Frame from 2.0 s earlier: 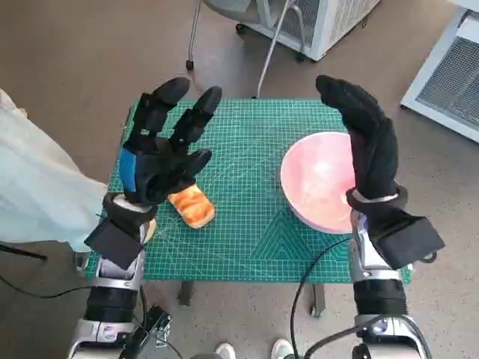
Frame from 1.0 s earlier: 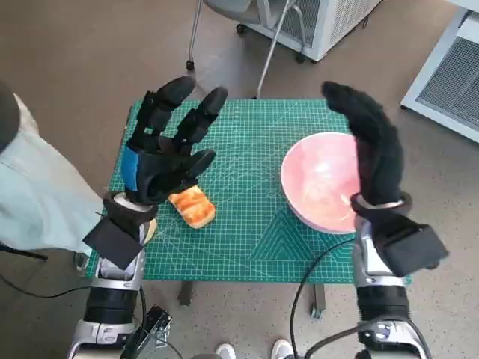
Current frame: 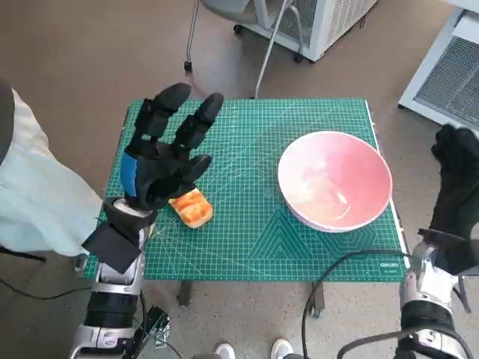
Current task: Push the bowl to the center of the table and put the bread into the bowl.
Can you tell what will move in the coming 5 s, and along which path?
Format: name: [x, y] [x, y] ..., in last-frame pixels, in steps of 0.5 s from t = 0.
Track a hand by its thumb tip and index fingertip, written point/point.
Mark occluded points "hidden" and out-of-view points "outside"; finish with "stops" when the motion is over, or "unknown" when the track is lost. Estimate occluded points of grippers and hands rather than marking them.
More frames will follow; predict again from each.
pink bowl: [337, 182] [335, 182] [321, 181] [293, 177] [275, 174] [270, 174] stops
hand on the left: [210, 158]/[221, 96] [208, 158]/[218, 96] [201, 161]/[210, 100] [190, 166]/[197, 102] [181, 171]/[185, 107] [171, 178]/[177, 117] [167, 189]/[180, 130] [173, 199]/[197, 136] [171, 205]/[202, 151] [167, 209]/[203, 167] [168, 211]/[205, 180]
hand on the right: [478, 161]/[461, 129] [475, 170]/[441, 145] [453, 160]/[415, 135] [429, 152]/[394, 124] [405, 136]/[369, 111] [396, 108]/[355, 87] [397, 98]/[344, 72] [394, 120]/[325, 84] [396, 126]/[324, 88] [399, 127]/[328, 90] [401, 128]/[331, 91]

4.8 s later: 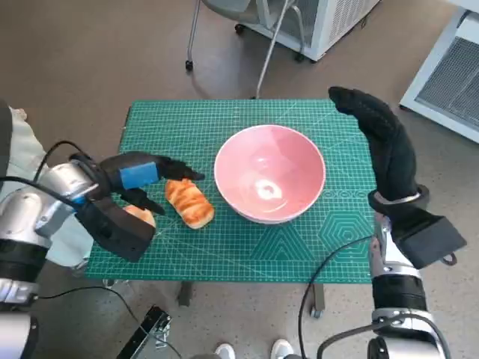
long striped bread roll: [190, 201] [191, 200] [192, 200] [192, 202] [185, 176] [182, 111] [238, 118] [287, 138] [284, 162] [282, 187] [279, 191]
hand on the left: [164, 212]/[204, 177] [173, 209]/[207, 184] [181, 208]/[209, 191] [179, 209]/[206, 194] [163, 181]/[193, 163] [153, 121]/[184, 96] [205, 123]/[241, 102] [258, 138]/[294, 118] [255, 148]/[292, 122] [253, 158]/[290, 126] [219, 159]/[259, 124]
hand on the right: [401, 127]/[331, 91] [402, 129]/[332, 93] [402, 131]/[332, 94] [403, 132]/[333, 95] [403, 133]/[333, 96] [406, 133]/[335, 96] [405, 133]/[333, 96] [411, 134]/[339, 95] [418, 139]/[346, 98] [425, 144]/[353, 100] [423, 147]/[349, 104]

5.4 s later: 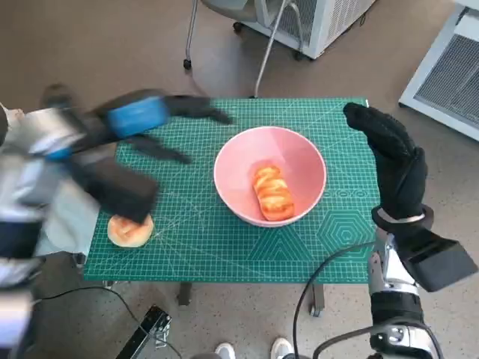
round bread bun: [134, 224] [134, 224] [134, 224] [134, 224] [134, 224] [133, 223] [131, 221] [131, 196] [152, 137] [199, 128] [252, 133]
hand on the left: [189, 160]/[231, 121] [111, 197]/[147, 147] [105, 225]/[138, 174] [113, 231]/[144, 182] [122, 238]/[152, 196] [124, 240]/[155, 208] [128, 236]/[156, 212] [135, 208]/[155, 187] [155, 155]/[179, 133] [200, 147]/[225, 131] [250, 152]/[276, 143]
hand on the right: [420, 149]/[346, 107] [425, 154]/[348, 109] [417, 153]/[341, 113] [417, 147]/[341, 110] [420, 147]/[344, 111] [425, 148]/[347, 111] [427, 148]/[349, 110] [429, 148]/[350, 109] [426, 147]/[348, 109] [428, 147]/[350, 108] [431, 147]/[352, 107]

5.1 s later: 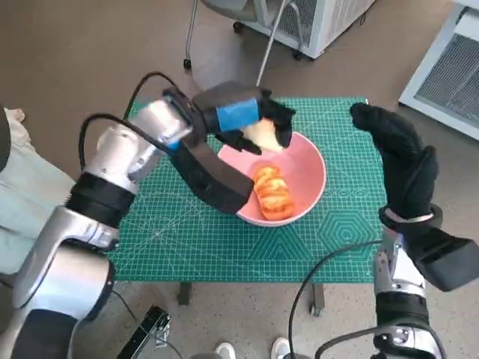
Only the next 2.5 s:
round bread bun: [263, 134] [252, 168] [245, 162] stops
hand on the left: [260, 153]/[286, 145] [253, 170]/[296, 135] [247, 178]/[293, 135] [245, 169]/[284, 111] [238, 157]/[265, 96] [231, 145]/[245, 82]
hand on the right: [431, 147]/[352, 107] [439, 147]/[360, 103] [427, 144]/[351, 102] [421, 134]/[345, 91] [424, 120]/[347, 77] [428, 105]/[350, 63]

